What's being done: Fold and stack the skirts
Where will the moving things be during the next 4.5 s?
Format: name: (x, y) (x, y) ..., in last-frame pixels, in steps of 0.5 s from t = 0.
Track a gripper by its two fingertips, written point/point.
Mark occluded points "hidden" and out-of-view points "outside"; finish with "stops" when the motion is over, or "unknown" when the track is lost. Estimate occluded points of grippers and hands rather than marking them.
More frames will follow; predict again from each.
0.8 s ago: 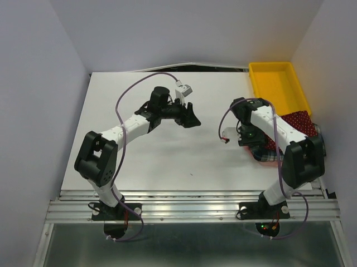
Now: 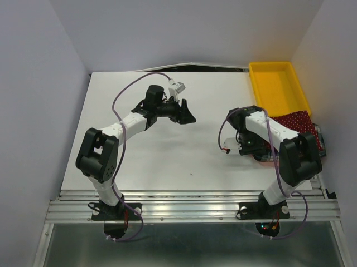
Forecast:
robot's left gripper: (190, 117)/(196, 120) (189, 119)/(195, 122) (188, 121)/(195, 124) (189, 121)/(195, 124) (189, 122)/(195, 125) (183, 118)/(190, 121) (175, 121)/(182, 124) (153, 107)/(166, 112) (136, 97)/(152, 105) (131, 130)/(147, 138)
robot's right gripper: (266, 152)/(264, 148) (268, 150)/(268, 149) (272, 144)/(272, 144) (278, 150)/(277, 149) (267, 146)/(258, 134) (268, 119)/(272, 114) (295, 129)/(300, 127) (298, 104)/(312, 101) (222, 123)/(234, 117) (215, 154)/(226, 146)

